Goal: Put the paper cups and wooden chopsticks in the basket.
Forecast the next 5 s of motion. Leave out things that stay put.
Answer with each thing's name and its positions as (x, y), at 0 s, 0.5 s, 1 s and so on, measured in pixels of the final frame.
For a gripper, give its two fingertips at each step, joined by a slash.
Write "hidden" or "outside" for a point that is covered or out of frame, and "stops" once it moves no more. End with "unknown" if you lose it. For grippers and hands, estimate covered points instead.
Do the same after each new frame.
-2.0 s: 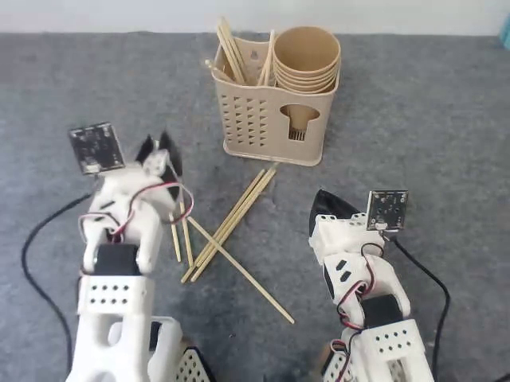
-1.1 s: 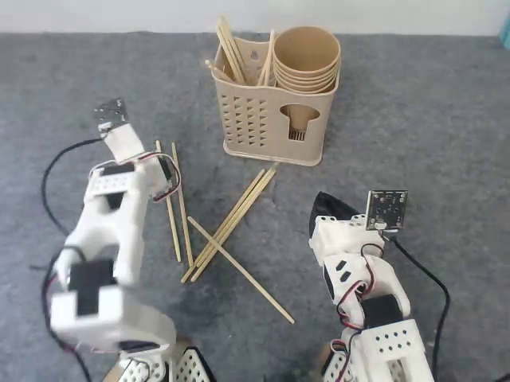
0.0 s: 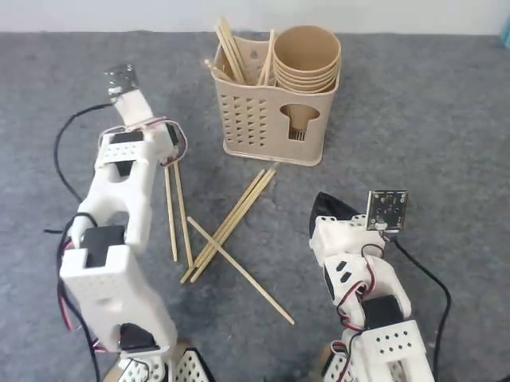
wooden chopstick: (170, 201) (170, 201) (163, 205) (154, 216) (147, 225) (115, 210) (102, 204) stops
wooden chopstick: (241, 270) (241, 270) (241, 270) (241, 270) (241, 270) (241, 270) (241, 269) (241, 269) (243, 269) (245, 268) (251, 240)
left gripper: (155, 162)/(171, 159) (162, 161)/(171, 159) (155, 162)/(159, 162) (141, 167)/(146, 166) (121, 175)/(127, 174) (75, 176)/(79, 174) (56, 175)/(60, 173) stops
right gripper: (319, 193)/(323, 192) (319, 193)/(323, 192) (319, 193)/(323, 192) (309, 214)/(314, 211) (274, 253)/(280, 248) (235, 252)/(241, 245) (217, 251)/(225, 243) (215, 251)/(224, 242) (216, 248)/(226, 239) (221, 244)/(229, 237) (231, 209)/(237, 205)

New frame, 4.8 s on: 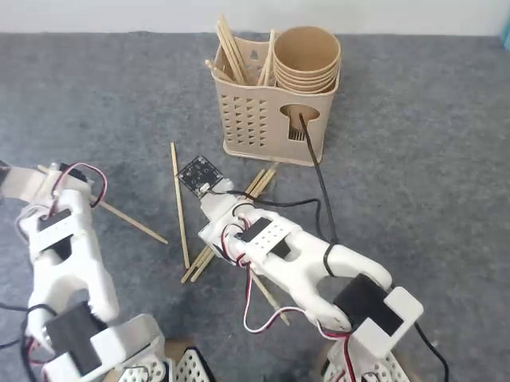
wooden chopstick: (103, 205) (109, 203) (115, 201) (116, 200) (117, 200) (117, 200) (116, 197) (100, 149) (117, 59) (178, 18) (206, 36)
wooden chopstick: (246, 267) (258, 199) (269, 131) (261, 100) (253, 70) (250, 71) (250, 89) stops
left gripper: (57, 175)/(61, 173) (62, 171)/(67, 168) (68, 166)/(73, 162) (69, 165)/(74, 161) (70, 164)/(76, 160) (71, 164)/(76, 160) (69, 161)/(75, 157) (51, 112)/(57, 107) (74, 32)/(82, 29) (149, 1)/(158, 1) (182, 4)/(192, 2)
right gripper: (226, 244)/(230, 240) (239, 158)/(247, 154) (253, 72)/(264, 68) (245, 42)/(259, 39) (238, 12)/(255, 11) (262, 8)/(288, 4) (307, 47)/(341, 40) (320, 164)/(342, 163) (298, 207)/(304, 207) (294, 202)/(299, 201) (294, 203)/(299, 202)

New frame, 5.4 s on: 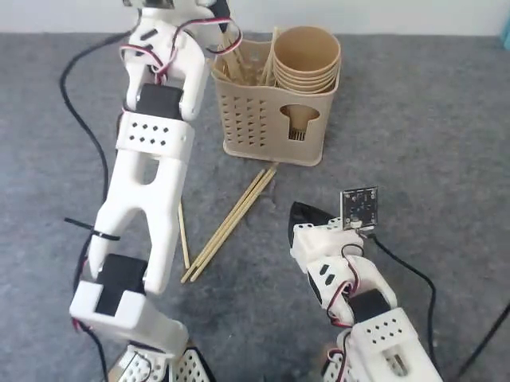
wooden chopstick: (228, 51) (233, 81) stops
wooden chopstick: (180, 205) (180, 205) (180, 205) (180, 205) (178, 207) (165, 216) (161, 233) (162, 240) (151, 228) stops
left gripper: (209, 6)/(218, 3) (196, 25)/(228, 24) (131, 151)/(155, 146) (148, 157)/(167, 154) (161, 163)/(174, 161) (156, 167)/(161, 166) (153, 179)/(159, 178) (151, 184)/(156, 182) (135, 169)/(141, 167) stops
right gripper: (294, 203)/(299, 202) (294, 204)/(299, 203) (294, 209)/(299, 208) (294, 210)/(299, 208) (294, 210)/(299, 208) (294, 210)/(299, 208) (293, 224)/(298, 222) (275, 208)/(283, 207) (257, 193)/(268, 194) (256, 189)/(268, 191) (261, 187)/(273, 190)

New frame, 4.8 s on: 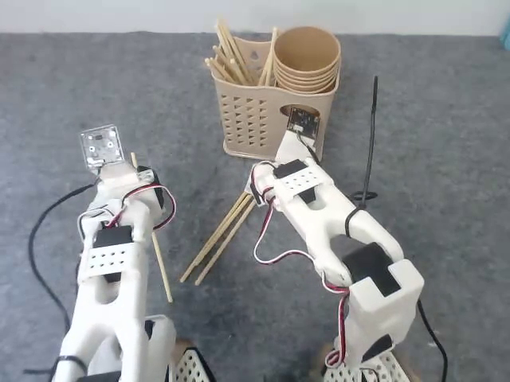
wooden chopstick: (151, 228) (152, 229) (152, 229) (152, 229) (152, 227) (153, 225) (153, 225) (152, 221) (152, 223) (153, 222) (151, 201)
wooden chopstick: (236, 228) (234, 226) (236, 228) (244, 235) (259, 205) (271, 112) (285, 2) (279, 54) (275, 92) (269, 94) (269, 94)
left gripper: (135, 169)/(141, 167) (136, 171)/(142, 169) (136, 171)/(142, 169) (136, 170)/(142, 168) (136, 168)/(142, 166) (136, 166)/(143, 164) (136, 166)/(143, 164) (135, 162)/(141, 160) (135, 164)/(141, 162) (134, 164)/(140, 161) (123, 145)/(131, 142)
right gripper: (258, 188)/(270, 191) (265, 185)/(277, 189) (260, 185)/(270, 188) (267, 184)/(273, 187) (279, 151)/(286, 154) (292, 70)/(301, 73) (309, 0)/(319, 0) (296, 12)/(307, 12) (320, 79)/(335, 79) (338, 136)/(352, 136) (345, 187)/(356, 189)

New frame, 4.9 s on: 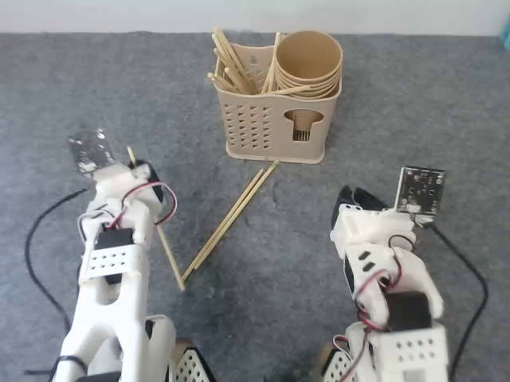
wooden chopstick: (156, 219) (128, 127) (196, 60) (243, 40) (242, 51) (245, 94) stops
left gripper: (131, 163)/(138, 160) (93, 75)/(101, 71) (167, 28)/(175, 27) (226, 0)/(233, 0) (226, 3)/(237, 0) (131, 0)/(163, 0) (156, 130)/(181, 121) (189, 192)/(208, 190) (209, 218)/(225, 221) (216, 219)/(231, 223) (220, 216)/(229, 219)
right gripper: (346, 185)/(357, 188) (343, 192)/(351, 194) (343, 192)/(351, 194) (343, 192)/(351, 194) (343, 192)/(351, 194) (343, 192)/(351, 194) (343, 192)/(351, 195) (342, 195)/(351, 197) stops

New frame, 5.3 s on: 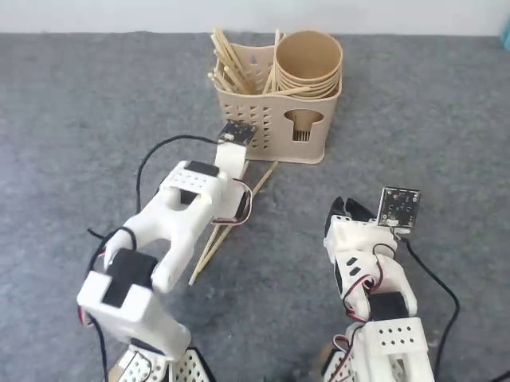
wooden chopstick: (237, 89) (237, 89) (237, 89) (237, 89) (238, 86) (241, 76) (241, 75) (240, 82) (238, 88) stops
wooden chopstick: (245, 94) (245, 94) (245, 94) (245, 94) (245, 90) (246, 81) (246, 79) (246, 86) (245, 93) stops
wooden chopstick: (249, 96) (249, 96) (249, 96) (249, 96) (249, 93) (249, 84) (249, 82) (249, 88) (249, 95) stops
wooden chopstick: (269, 94) (269, 94) (269, 94) (269, 94) (271, 91) (273, 82) (273, 81) (273, 86) (271, 93) stops
wooden chopstick: (219, 223) (201, 219) (174, 195) (152, 181) (139, 176) (139, 176) (139, 176) (140, 177) stops
left gripper: (221, 213)/(226, 215) (203, 205)/(209, 206) (169, 184)/(176, 182) (143, 171)/(151, 167) (131, 166)/(138, 162) (131, 166)/(138, 162) (131, 166)/(138, 163) (132, 167)/(138, 163) stops
right gripper: (339, 197)/(348, 198) (331, 197)/(340, 199) (310, 200)/(320, 201) (282, 194)/(293, 195) (261, 180)/(273, 183) (259, 173)/(273, 176) (263, 174)/(276, 178) (261, 180)/(272, 184) (248, 196)/(259, 200) (244, 199)/(254, 203) (242, 199)/(251, 203)

